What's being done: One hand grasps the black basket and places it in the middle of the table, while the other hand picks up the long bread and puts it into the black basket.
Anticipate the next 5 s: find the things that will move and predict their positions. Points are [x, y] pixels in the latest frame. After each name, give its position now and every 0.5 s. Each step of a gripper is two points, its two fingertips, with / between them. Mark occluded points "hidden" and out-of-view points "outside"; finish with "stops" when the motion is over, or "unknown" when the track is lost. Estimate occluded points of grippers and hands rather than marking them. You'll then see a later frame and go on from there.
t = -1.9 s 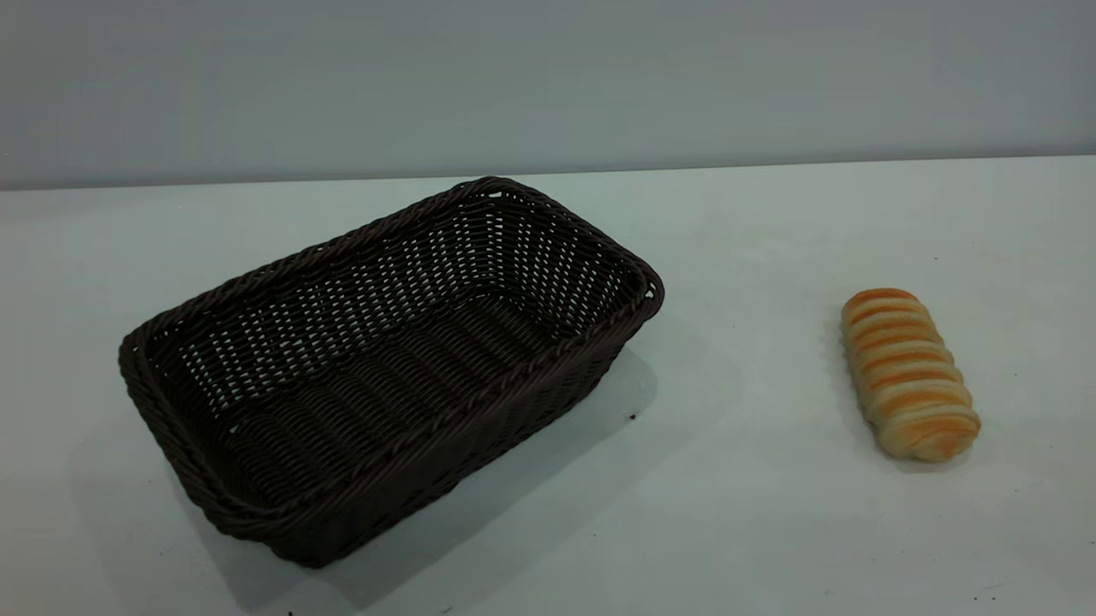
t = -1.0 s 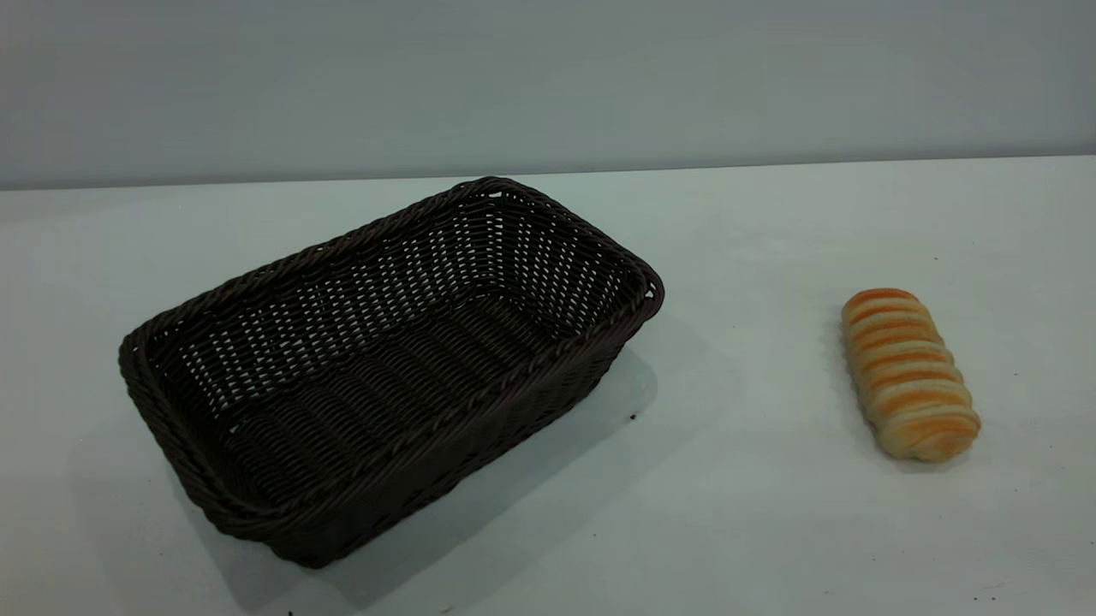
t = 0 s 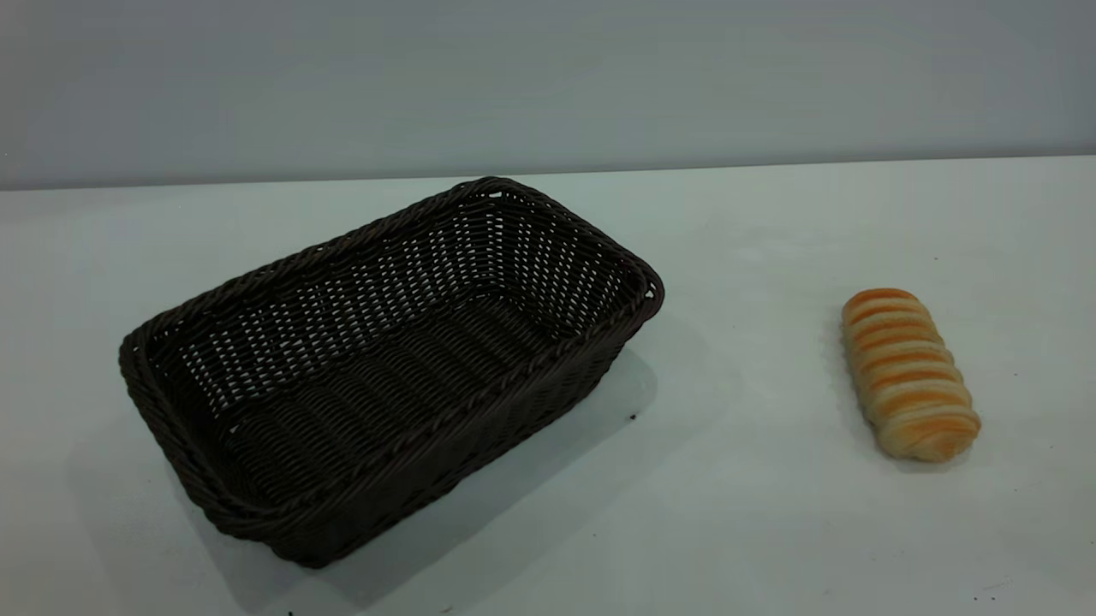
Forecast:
black wicker basket: [391, 368] [391, 368] [391, 368] [391, 368] [392, 368] [396, 366] [396, 366] [397, 366] [430, 372] [478, 366] [507, 388]
robot's left gripper: outside outside outside [60, 459]/[154, 401] [60, 453]/[153, 398] [87, 445]/[176, 393] [136, 446]/[222, 397] [199, 515]/[272, 477] [239, 488]/[258, 477] [288, 371]/[307, 366] [315, 391]/[334, 386]

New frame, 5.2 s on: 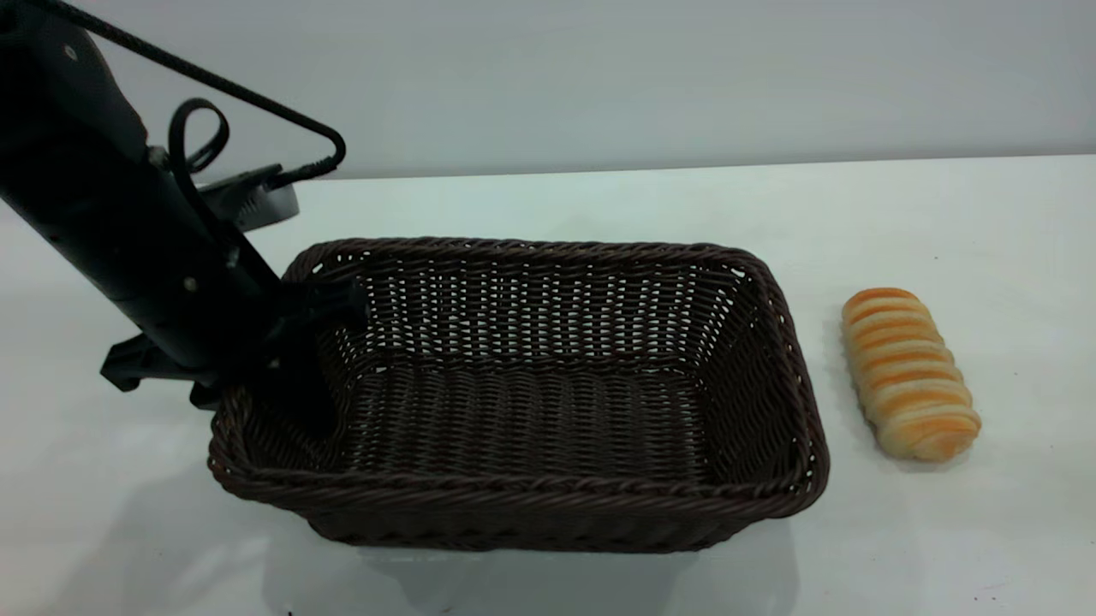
long striped bread: [909, 375] [909, 375] [909, 375] [909, 375] [909, 375] [909, 375] [909, 375] [909, 374] [908, 372] [858, 280] [748, 167]
robot's left gripper: [316, 425]/[334, 420] [318, 444]/[337, 439] [281, 478]/[371, 455] [219, 351]/[308, 327] outside outside outside stops
robot's right gripper: outside outside outside outside outside [1010, 210]/[1059, 219] [944, 266]/[989, 269] [938, 356]/[982, 353] [922, 400]/[950, 398] [947, 280]/[951, 279] [726, 177]/[729, 176]

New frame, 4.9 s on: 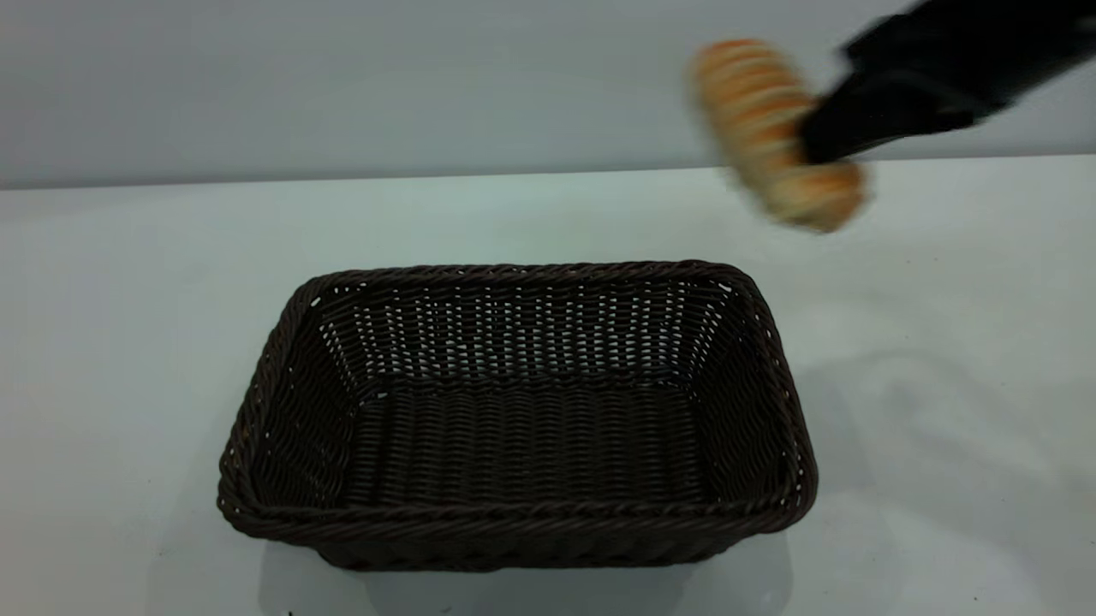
long striped bread: [778, 133] [592, 345] [608, 407] [656, 424] stops
robot's right gripper: [799, 153]/[802, 152] [574, 377]/[577, 375] [551, 353]/[599, 316] [784, 86]/[826, 48] outside outside outside outside outside outside outside

